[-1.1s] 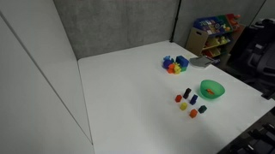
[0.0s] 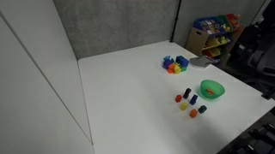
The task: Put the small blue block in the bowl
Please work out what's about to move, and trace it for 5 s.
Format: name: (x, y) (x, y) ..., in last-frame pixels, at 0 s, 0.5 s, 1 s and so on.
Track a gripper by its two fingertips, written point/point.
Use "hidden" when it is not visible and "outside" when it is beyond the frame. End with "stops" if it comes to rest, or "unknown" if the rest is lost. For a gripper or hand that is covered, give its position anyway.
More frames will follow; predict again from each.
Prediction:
small blue block: (195, 98) (195, 98) (195, 98) (195, 98) (195, 98) (195, 98) (195, 98) (195, 97) (195, 96) (200, 91) (205, 86)
gripper: (262, 48)/(241, 54) (239, 59)/(222, 62) (223, 72)/(210, 75) (213, 80)/(202, 85) (208, 86)/(198, 92) (205, 92)/(196, 98) (202, 95)/(194, 101) (200, 95)/(193, 102) (196, 97)/(193, 101) (194, 94)/(192, 96) (200, 84)/(198, 86)

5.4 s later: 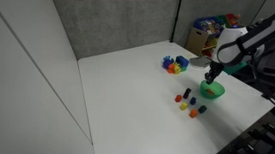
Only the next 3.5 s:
gripper: (211, 82)/(209, 84) (218, 90)/(215, 92) (219, 91)/(214, 93) (219, 85)/(209, 90) (217, 78)/(207, 82) (228, 71)/(215, 75) (239, 55)/(225, 59) (241, 44)/(226, 48)

